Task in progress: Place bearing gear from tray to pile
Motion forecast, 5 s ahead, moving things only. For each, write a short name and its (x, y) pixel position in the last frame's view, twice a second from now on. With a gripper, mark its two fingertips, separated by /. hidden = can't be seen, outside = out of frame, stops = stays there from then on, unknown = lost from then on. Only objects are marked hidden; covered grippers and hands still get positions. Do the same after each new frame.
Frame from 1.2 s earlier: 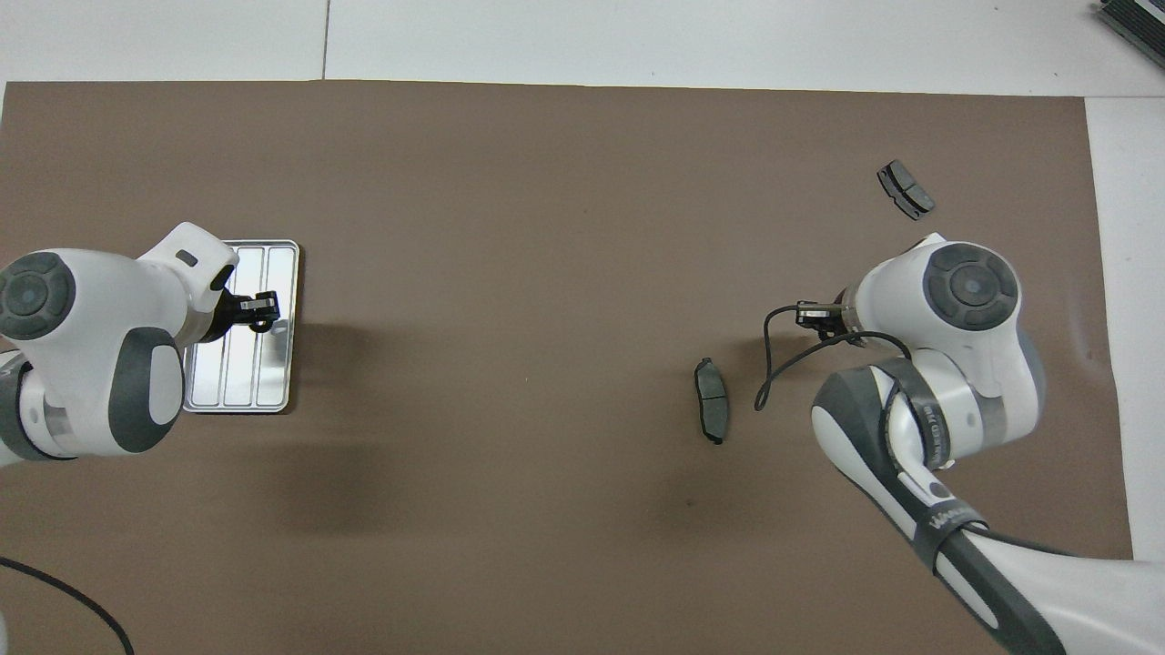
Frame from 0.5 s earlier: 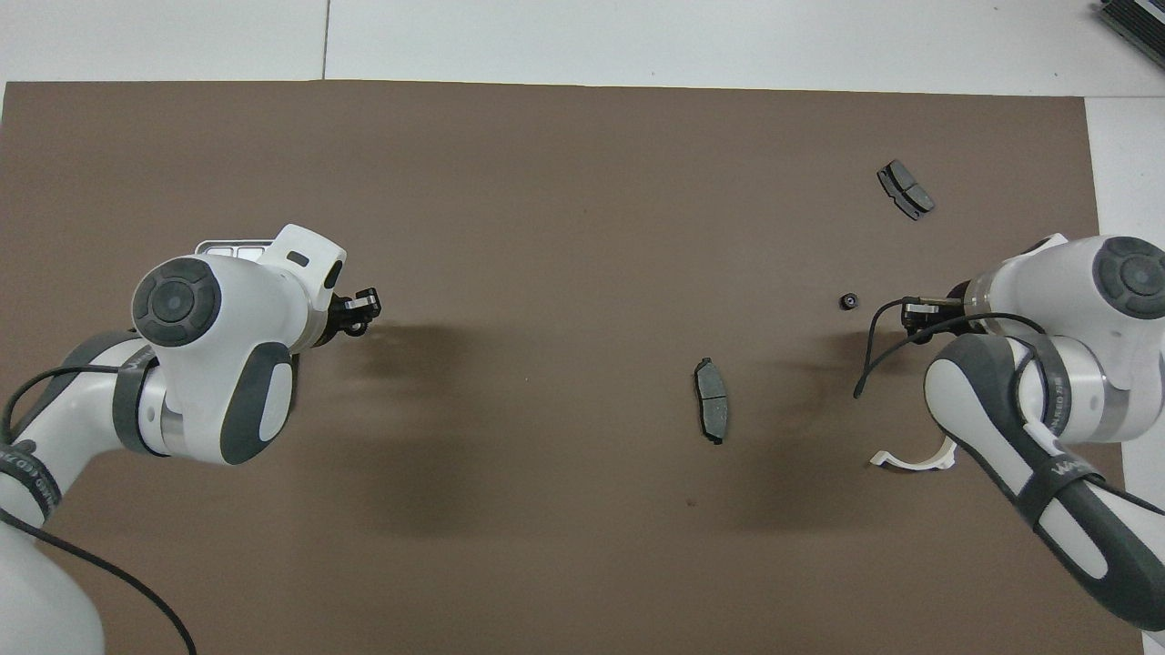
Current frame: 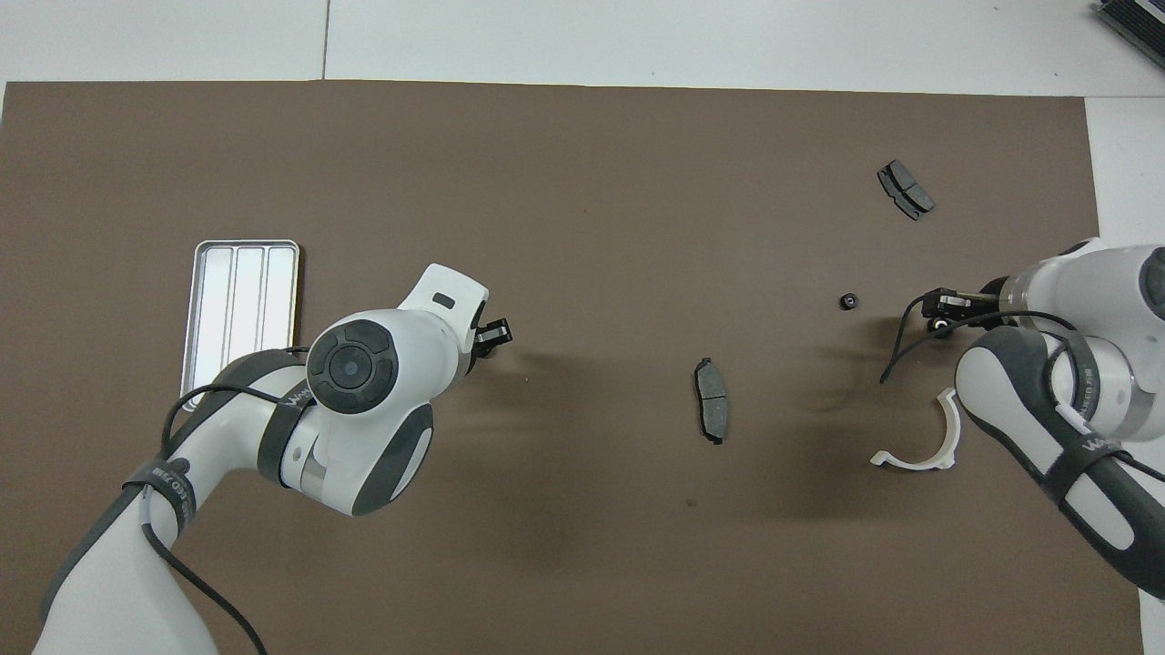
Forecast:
robot's left gripper: (487, 334)/(453, 345) (508, 319)/(457, 341) (367, 254)/(306, 278) (319, 281)/(315, 283) (291, 270)/(291, 270) (196, 262)/(196, 262) (151, 271)/(150, 272) (139, 290)/(112, 296) (154, 292)/(55, 309) (146, 298)/(43, 315) (159, 297)/(59, 312)
robot's right gripper: (970, 317)/(929, 309) (964, 300)/(897, 291) (830, 302)/(764, 289) (696, 316)/(629, 300) (596, 322)/(530, 306) (546, 336)/(483, 323) (525, 340)/(461, 334) (519, 346)/(466, 345) (497, 342)/(473, 342) (531, 295)/(507, 292) (652, 268)/(628, 261)

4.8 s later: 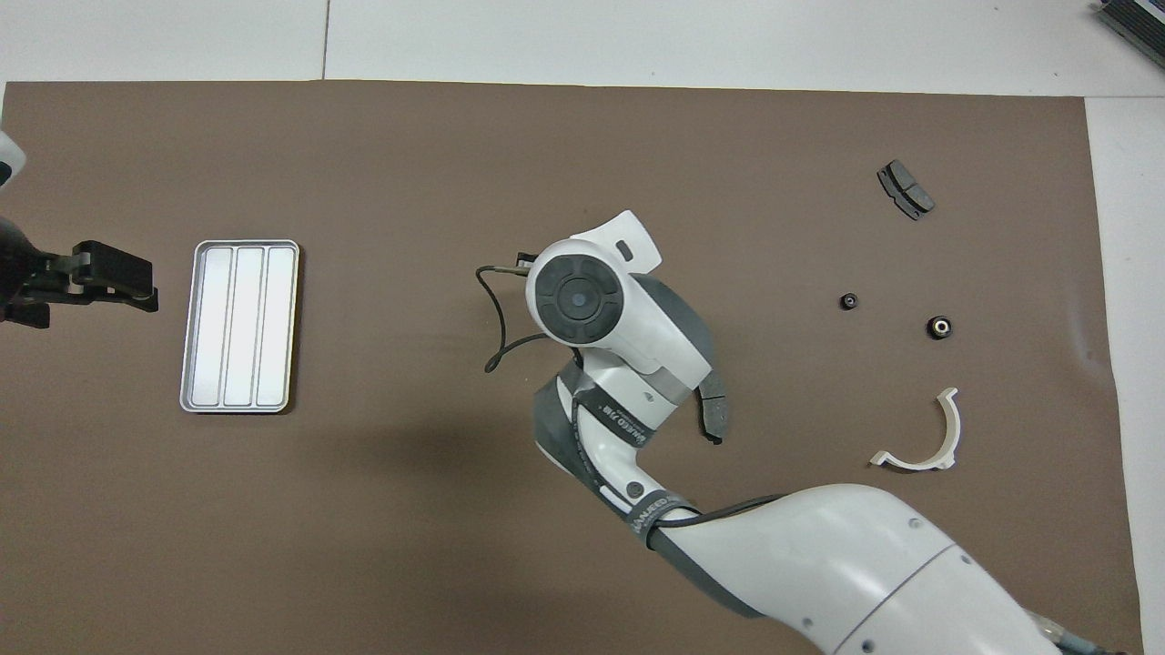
robot's left gripper: (146, 299)/(44, 314) (169, 295)/(73, 309) (181, 282)/(89, 297) (197, 282)/(106, 294) (207, 279)/(115, 289) (168, 275)/(76, 291) (169, 272)/(77, 277) (170, 273)/(78, 277) (168, 272)/(76, 277) (159, 271)/(65, 276) (158, 271)/(63, 276)
robot's right gripper: (589, 269)/(565, 264) (694, 301)/(669, 294) (761, 349)/(737, 342) (804, 383)/(780, 377) (845, 396)/(790, 383) (907, 338)/(830, 324) (1024, 276)/(935, 264) (1043, 259)/(951, 247) (1111, 257)/(1012, 241) (1119, 267)/(1016, 254) (1108, 283)/(1005, 271)

